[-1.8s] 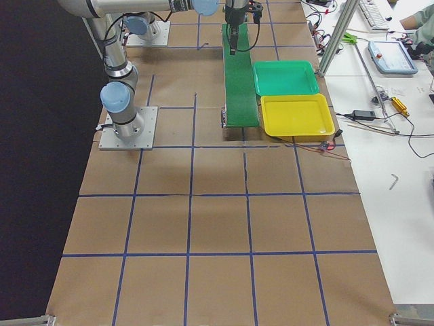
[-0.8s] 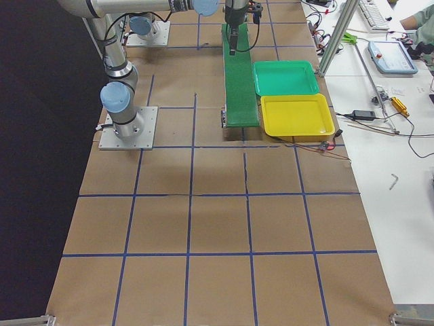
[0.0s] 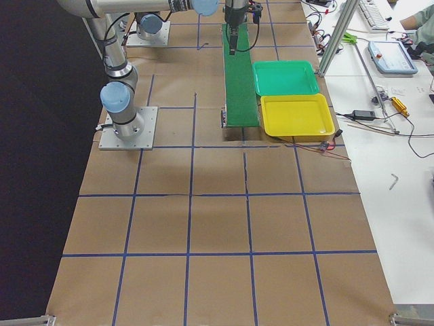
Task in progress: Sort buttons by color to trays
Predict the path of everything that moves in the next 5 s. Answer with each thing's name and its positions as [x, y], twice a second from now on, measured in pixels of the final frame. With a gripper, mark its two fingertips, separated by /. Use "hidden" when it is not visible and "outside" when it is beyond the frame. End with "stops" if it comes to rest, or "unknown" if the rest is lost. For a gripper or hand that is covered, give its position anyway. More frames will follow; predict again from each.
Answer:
robot's left gripper: outside outside outside [255, 4]/[251, 9] [255, 10]/[251, 14] [256, 9]/[253, 12] [260, 10]/[256, 12] [250, 21]/[242, 21] [245, 31]/[237, 31] [242, 36]/[232, 36] [247, 24]/[233, 26]
robot's right gripper: [233, 41]/[232, 55] [233, 41]/[232, 55] [233, 41]/[232, 55] [233, 41]/[232, 55] [233, 41]/[232, 55] [233, 41]/[232, 55] [232, 41]/[233, 54] [227, 40]/[233, 53] [218, 42]/[233, 51] [215, 47]/[234, 51] [218, 55]/[237, 55]

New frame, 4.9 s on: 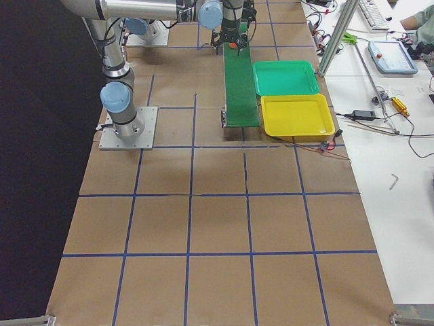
orange cylinder: [233, 42] [236, 46] [239, 51] [238, 57] [236, 63] [237, 70] [239, 76] [239, 83] [240, 90] [241, 98] [241, 106]
robot's left gripper: [246, 29]/[232, 30] [248, 14]/[237, 17] [247, 5]/[237, 9] [249, 0]/[237, 2] [252, 2]/[240, 1] [250, 2]/outside [250, 6]/[239, 3] [247, 8]/[238, 5] [246, 3]/[239, 2] [246, 4]/[239, 3] [244, 18]/[236, 18]

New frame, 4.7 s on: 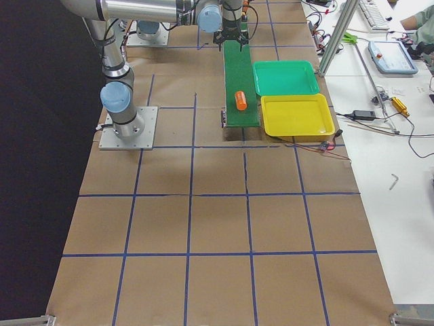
orange cylinder: [241, 101] [241, 110] [242, 119] [243, 129] [243, 138] [244, 148] [244, 151] stops
orange cylinder: [244, 6] hidden hidden hidden hidden [236, 48] [237, 51] [237, 57] [238, 63] [238, 69] [239, 75]
robot's left gripper: [245, 9]/[238, 8] [242, 25]/[235, 24] [238, 33]/[230, 33] [242, 22]/[229, 24] [237, 7]/[227, 11] [233, 2]/[226, 7] [231, 5]/[224, 10] [229, 10]/[224, 13] [230, 8]/[228, 10] [239, 6]/[235, 8] [241, 23]/[236, 23]

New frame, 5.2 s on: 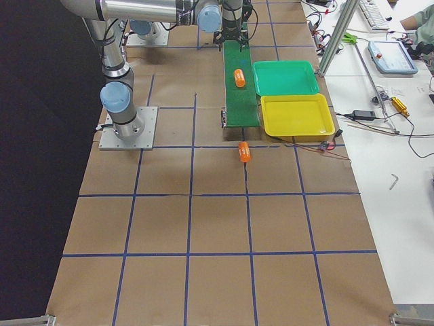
orange cylinder: [239, 78] [240, 85] [241, 92] [241, 100] [242, 108] [243, 116] [245, 123] [252, 128] [258, 133] [262, 137] [262, 137]
green push button: hidden hidden hidden [239, 46] [239, 51] [239, 56] [240, 62] [243, 65] [246, 69] [250, 73] [260, 76]
robot's left gripper: [239, 28]/[234, 28] [241, 27]/[230, 28] [236, 14]/[227, 19] [230, 2]/[227, 10] outside/[226, 4] stops
robot's right gripper: [221, 50]/[240, 51] [221, 50]/[240, 51] [221, 50]/[240, 51] [222, 51]/[240, 51] [229, 50]/[248, 49] [236, 48]/[253, 47] [233, 53]/[250, 53] [231, 68]/[246, 67] [238, 78]/[245, 77] [247, 75]/[253, 73] [268, 69]/[274, 67]

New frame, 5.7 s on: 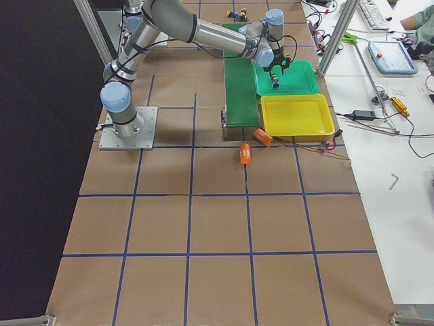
yellow push button: [243, 14] hidden hidden hidden hidden hidden hidden hidden hidden hidden [234, 39]
robot's left gripper: outside/[226, 2] outside outside outside [235, 5]/[232, 12] [231, 14]/[229, 19] [232, 14]/[231, 16] [236, 8]/[233, 10] [238, 19]/[233, 20] [237, 24]/[232, 25] [242, 13]/[230, 17]
robot's right gripper: [271, 76]/[281, 74] [261, 64]/[278, 63] [238, 53]/[256, 52] [234, 47]/[252, 47] stops

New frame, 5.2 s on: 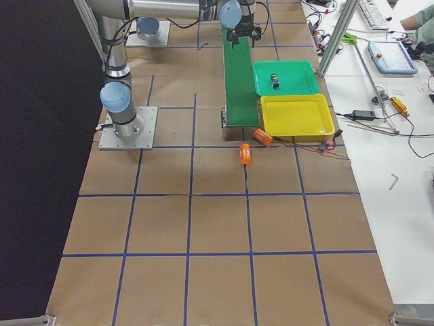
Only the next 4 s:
yellow push button: [234, 39] [235, 43] [235, 48] [235, 54] [237, 59] [238, 65] [243, 70] [254, 76] [274, 91]
robot's left gripper: [242, 10]/[233, 15] [240, 11]/[238, 18] [238, 18]/[236, 25] [239, 18]/[238, 22] [242, 12]/[241, 15] [240, 14]/[237, 16] [239, 28]/[234, 29] [243, 28]/[231, 29] [248, 13]/[235, 15]
robot's right gripper: [233, 48]/[252, 47] [235, 51]/[253, 50] [232, 50]/[249, 48] [231, 50]/[247, 48] [229, 56]/[244, 55] [230, 69]/[244, 68] [237, 76]/[244, 75] [247, 79]/[255, 78] [274, 96]/[282, 94]

